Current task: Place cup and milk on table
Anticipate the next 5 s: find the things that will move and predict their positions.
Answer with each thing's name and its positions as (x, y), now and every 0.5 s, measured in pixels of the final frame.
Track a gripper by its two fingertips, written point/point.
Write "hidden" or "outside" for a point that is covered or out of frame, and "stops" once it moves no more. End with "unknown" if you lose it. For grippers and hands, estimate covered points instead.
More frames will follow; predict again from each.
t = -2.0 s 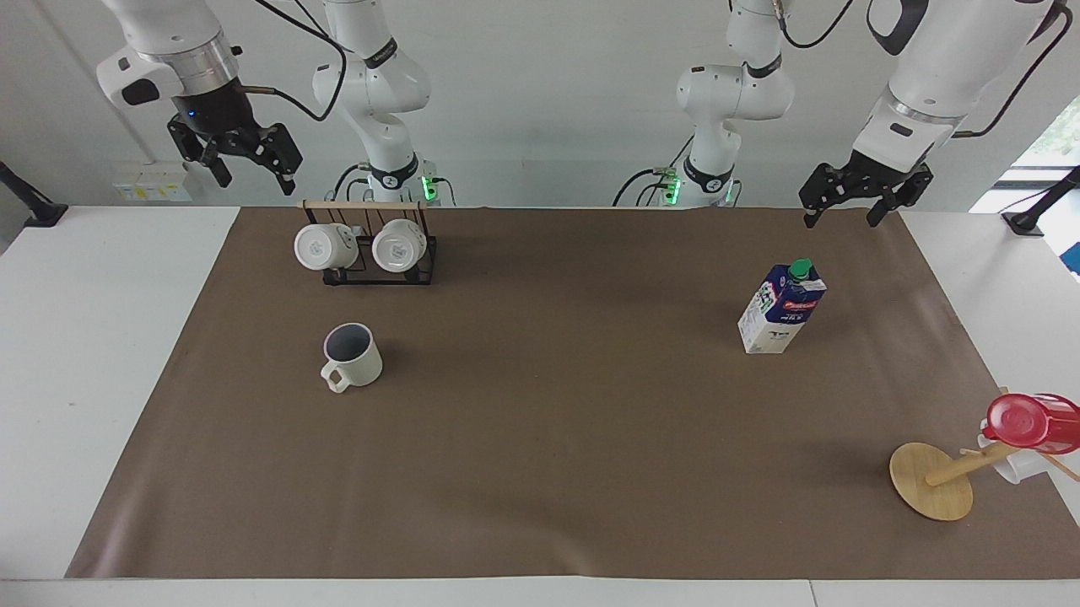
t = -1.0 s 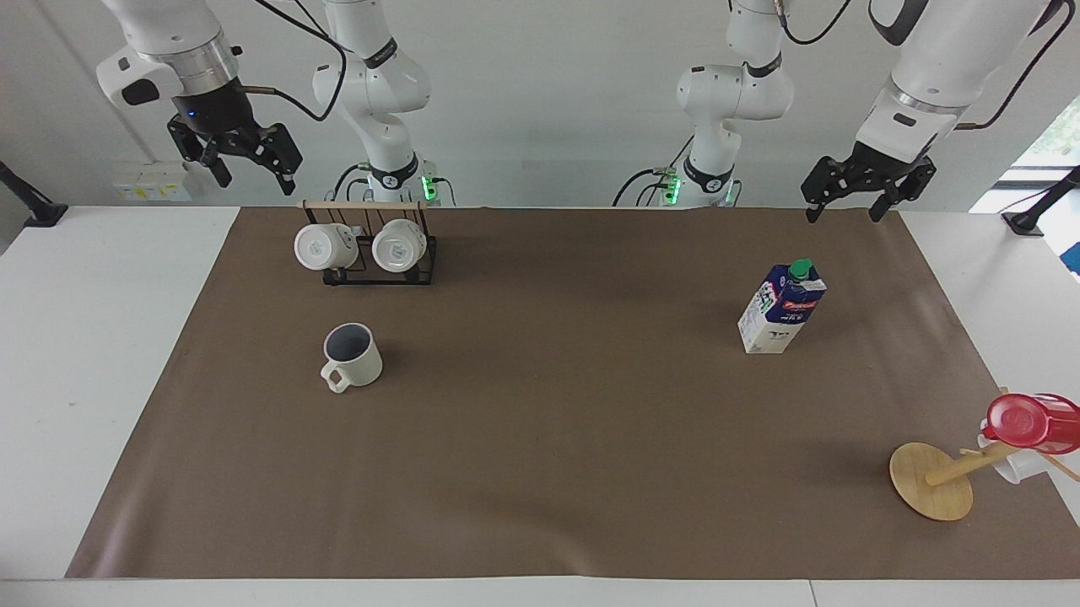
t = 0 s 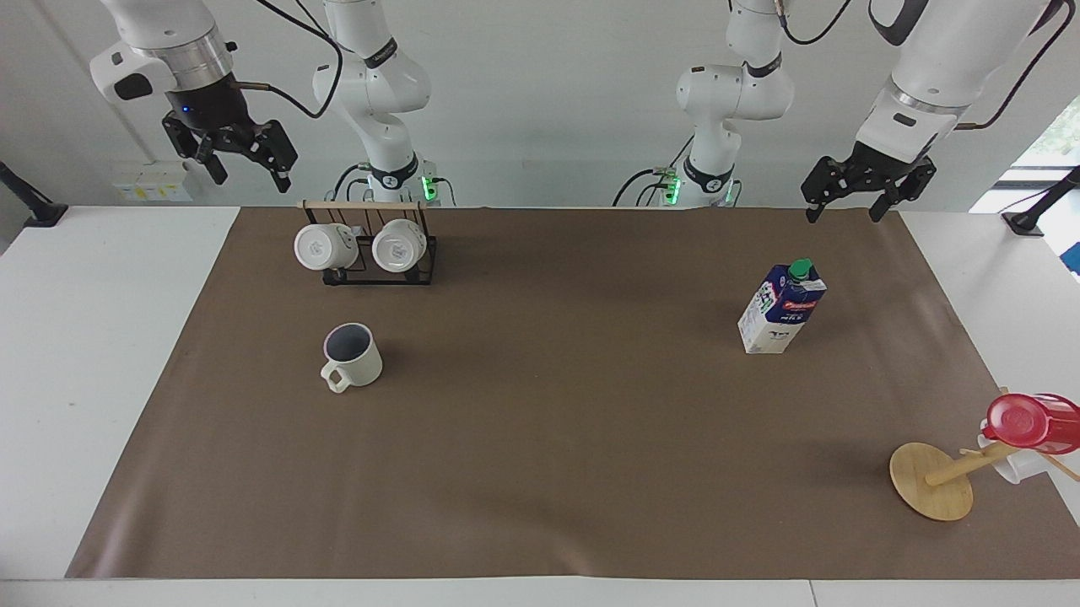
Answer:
white mug with dark interior: (351, 356) (351, 356) (351, 356) (351, 356) (351, 356) (351, 356) (352, 359) (354, 364) (362, 361) (411, 350) (472, 336)
robot's right gripper: (223, 180)/(282, 188) (235, 190)/(294, 197) (285, 256)/(344, 259) (321, 322)/(374, 323) (341, 346)/(391, 345) (352, 357)/(399, 356) (366, 360)/(387, 360) (374, 361)/(377, 361) (381, 365)/(383, 365) (437, 353)/(439, 354) (496, 340)/(498, 340)

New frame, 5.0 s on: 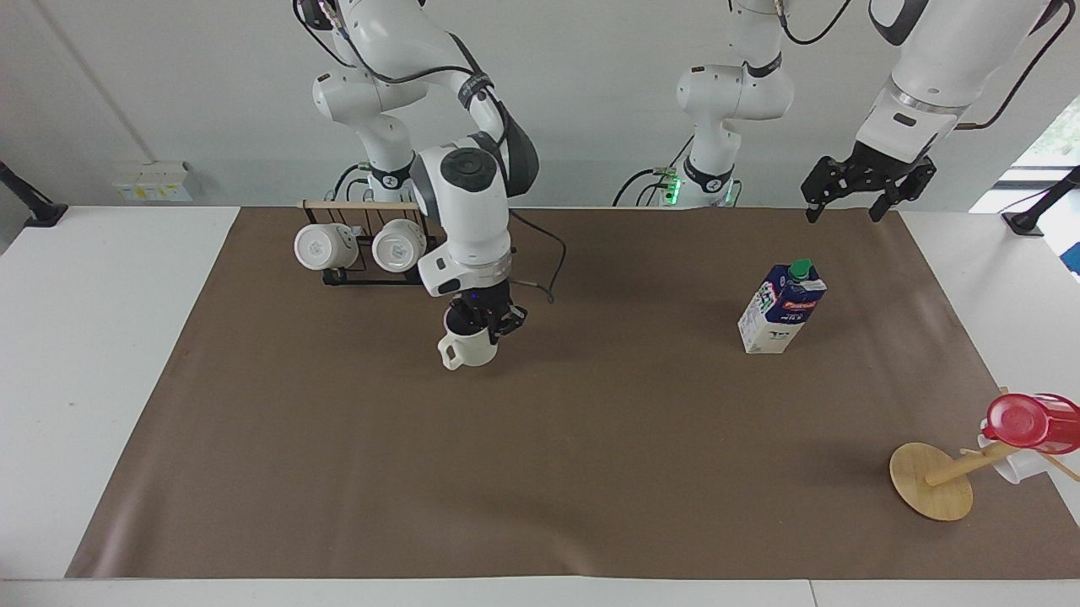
white mug with dark interior: (469, 336) (512, 339) (525, 337) stops
robot's left gripper: (814, 216)/(873, 214) (814, 216)/(873, 214) (814, 216)/(873, 214) (814, 216)/(873, 214) (814, 216)/(873, 214) (810, 215)/(869, 214) (790, 241)/(845, 240) (778, 258)/(830, 259) (772, 265)/(824, 268) (777, 273)/(828, 276) (775, 280)/(826, 283)
robot's right gripper: (491, 340)/(493, 341) (534, 347)/(536, 348) (544, 343)/(546, 344) (543, 344)/(545, 344) (542, 344)/(544, 344) (541, 344)/(545, 345) (525, 335)/(566, 345) (477, 312)/(526, 322) (397, 287)/(450, 297) (295, 252)/(350, 261) (259, 214)/(313, 224)

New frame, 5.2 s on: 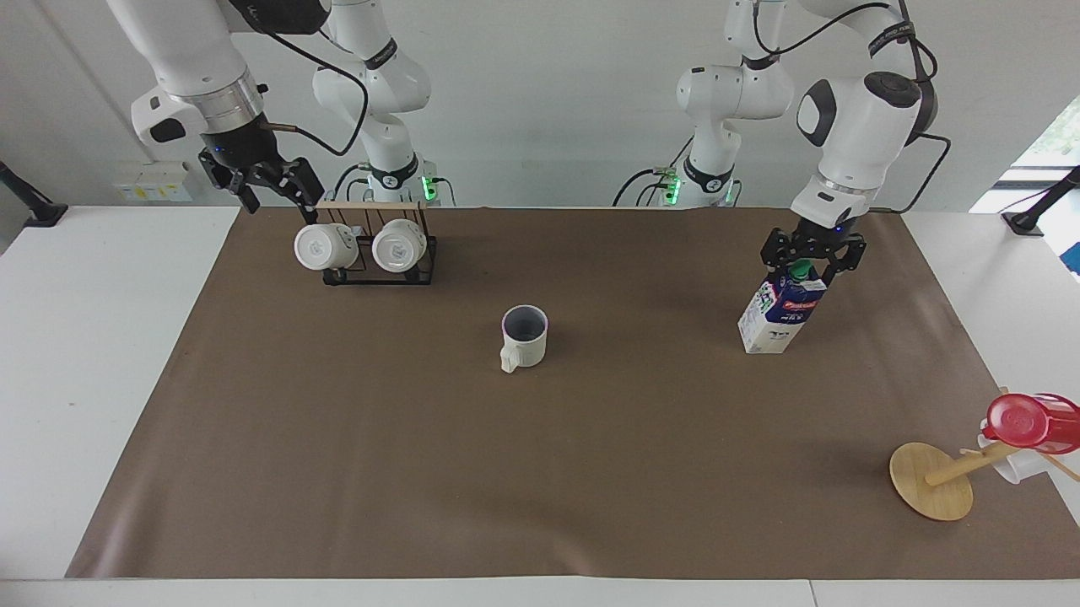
blue and white milk carton: (781, 309) (781, 309) (781, 309) (779, 308) (735, 294) (681, 293) (637, 302) (614, 319) (608, 325) stops
robot's left gripper: (775, 281)/(825, 283) (777, 283)/(819, 285) (782, 285)/(812, 287) (788, 280)/(819, 282) (741, 268)/(772, 267) (682, 263)/(714, 263) (632, 275)/(663, 274) (602, 300)/(633, 298) (598, 305)/(631, 303) (593, 305)/(630, 303) (587, 294)/(638, 291)
robot's right gripper: (255, 209)/(309, 220) (240, 196)/(298, 203) (232, 191)/(293, 197) stops

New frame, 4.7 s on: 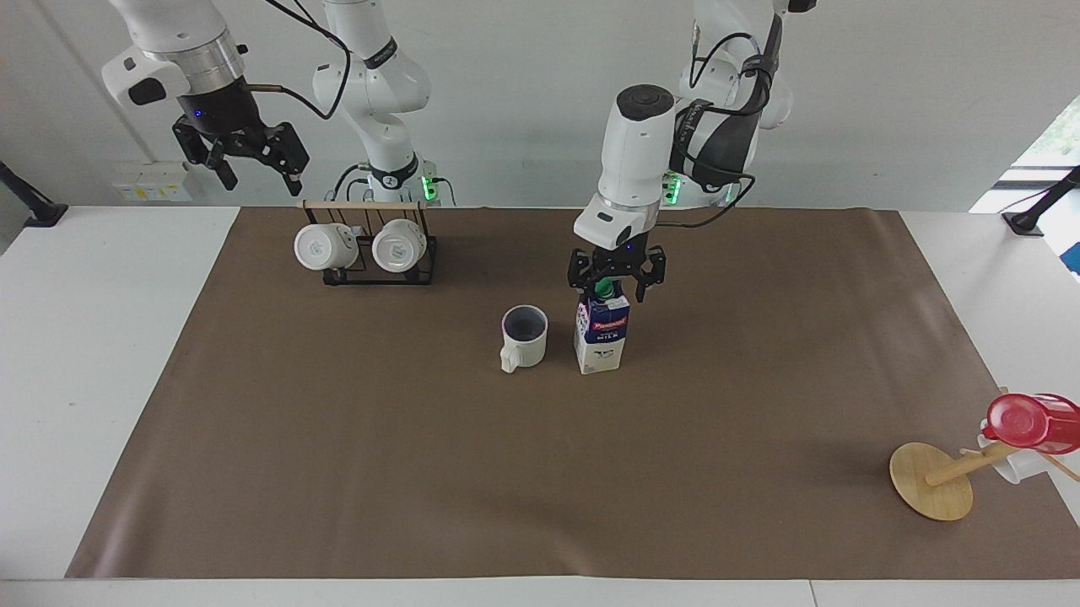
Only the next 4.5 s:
robot's left gripper: (588, 303)/(636, 300) (603, 288)/(654, 283) (681, 266)/(736, 261) (764, 233)/(824, 234) (808, 228)/(867, 227) (823, 229)/(881, 227) (811, 221)/(870, 222) (803, 212)/(863, 214) (803, 212)/(863, 214) (813, 213)/(873, 213)

